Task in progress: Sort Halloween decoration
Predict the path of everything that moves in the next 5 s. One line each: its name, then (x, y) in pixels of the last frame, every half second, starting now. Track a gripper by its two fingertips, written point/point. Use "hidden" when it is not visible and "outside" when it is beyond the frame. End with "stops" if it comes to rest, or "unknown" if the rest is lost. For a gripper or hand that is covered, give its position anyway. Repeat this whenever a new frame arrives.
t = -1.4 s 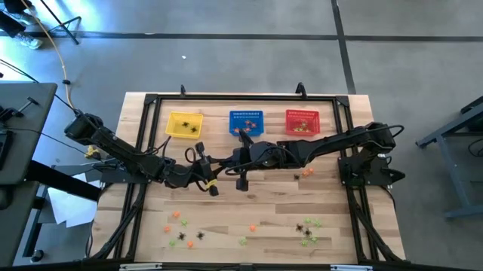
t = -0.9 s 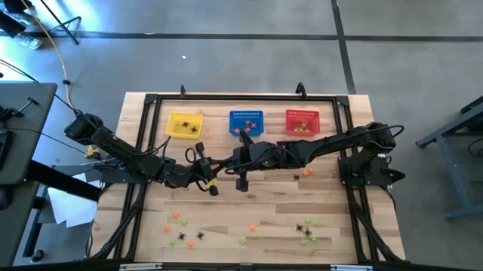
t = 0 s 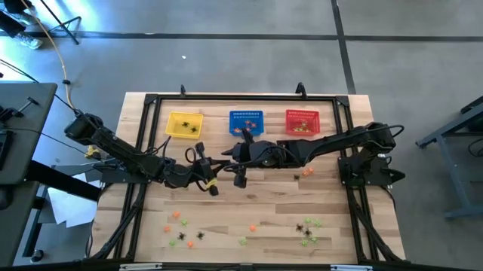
black toy spider: (226, 165) (229, 171) (232, 176) (235, 182) (235, 182) (236, 182) (235, 181) (231, 172) (226, 166) (223, 166) (222, 166)
robot's left gripper: (231, 163)/(231, 163) (231, 162)/(231, 162) (221, 163)/(221, 163) (217, 177)/(217, 180) (214, 175)/(215, 184) (210, 174)/(210, 183) (208, 174)/(208, 182) (210, 172)/(211, 181) (221, 166)/(223, 175) (222, 162)/(224, 171) (224, 163)/(226, 173)
robot's right gripper: (221, 160)/(222, 153) (220, 164)/(222, 156) (237, 168)/(239, 161) (242, 173)/(245, 168) (234, 181)/(237, 177) (235, 185)/(238, 180) (239, 185)/(239, 185) (234, 172)/(234, 172) (225, 164)/(225, 164) (222, 165)/(222, 165) (221, 165)/(221, 165)

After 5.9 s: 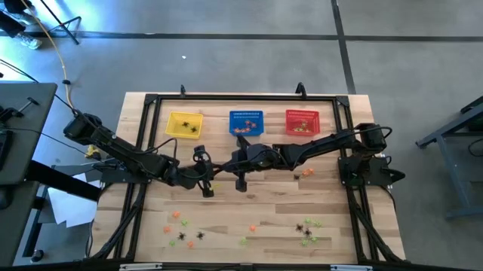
black toy spider: (220, 168) hidden hidden hidden hidden hidden hidden hidden (189, 129) stops
robot's left gripper: (225, 167)/(225, 167) (225, 167)/(225, 167) (215, 152)/(215, 152) (183, 120)/(183, 120) (184, 120)/(185, 121) (183, 118)/(187, 123) (193, 170)/(195, 174) (191, 214)/(190, 219) (193, 232)/(191, 239) (205, 225)/(203, 231) (202, 228)/(200, 235)
robot's right gripper: (221, 168)/(221, 168) (221, 172)/(221, 167) (243, 165)/(245, 158) (260, 170)/(263, 164) stops

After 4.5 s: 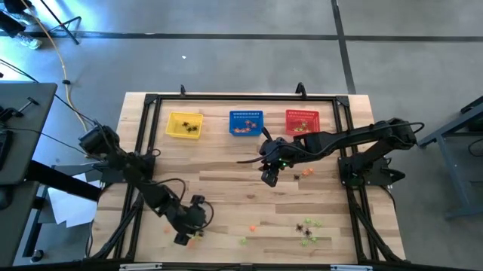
robot's left gripper: (205, 225)/(203, 231) (202, 228)/(200, 235) (199, 234)/(197, 240) (201, 230)/(199, 237) (200, 232)/(200, 233) (202, 211)/(201, 211) (191, 143)/(191, 144) (191, 132)/(191, 132) (191, 125)/(191, 126) (191, 128)/(192, 128) (189, 126)/(194, 130)

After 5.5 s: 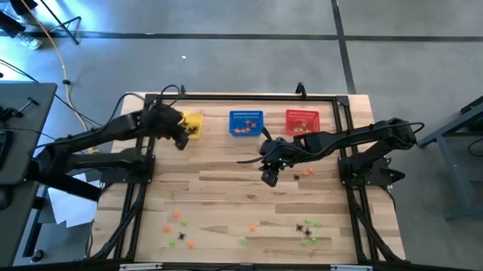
robot's left gripper: (186, 130)/(190, 134) (193, 185)/(193, 190) (188, 216)/(189, 222) (174, 227)/(177, 236) (176, 225)/(179, 236) (178, 227)/(180, 239) (179, 230)/(182, 241) (181, 231)/(185, 241) (179, 231)/(184, 240) (181, 232)/(183, 235) (181, 233)/(181, 233)

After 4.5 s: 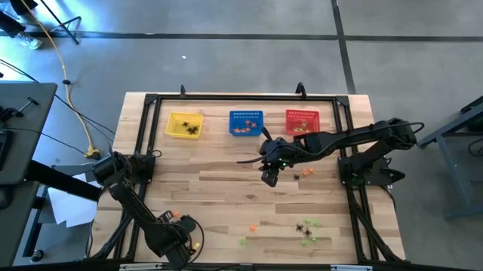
robot's left gripper: (181, 232)/(182, 234) (181, 232)/(181, 232) (178, 228)/(178, 228) (185, 202)/(185, 202) (202, 158)/(202, 158) (190, 131)/(190, 131) (187, 114)/(187, 114) (186, 114)/(186, 114) (187, 124)/(187, 124) (186, 126)/(187, 126) (186, 125)/(190, 128)

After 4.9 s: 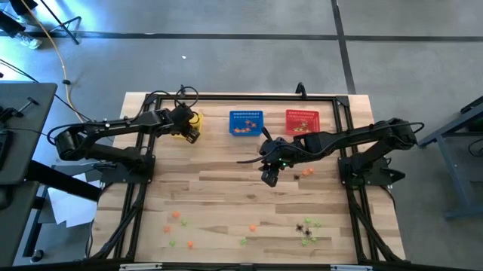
robot's left gripper: (186, 125)/(190, 127) (196, 126)/(200, 129) (205, 136)/(209, 140) (201, 177)/(204, 182) (191, 221)/(194, 227) (185, 235)/(189, 242) (184, 226)/(189, 232) (183, 218)/(188, 224) (186, 218)/(189, 221) (190, 218)/(190, 218) (226, 218)/(226, 218)

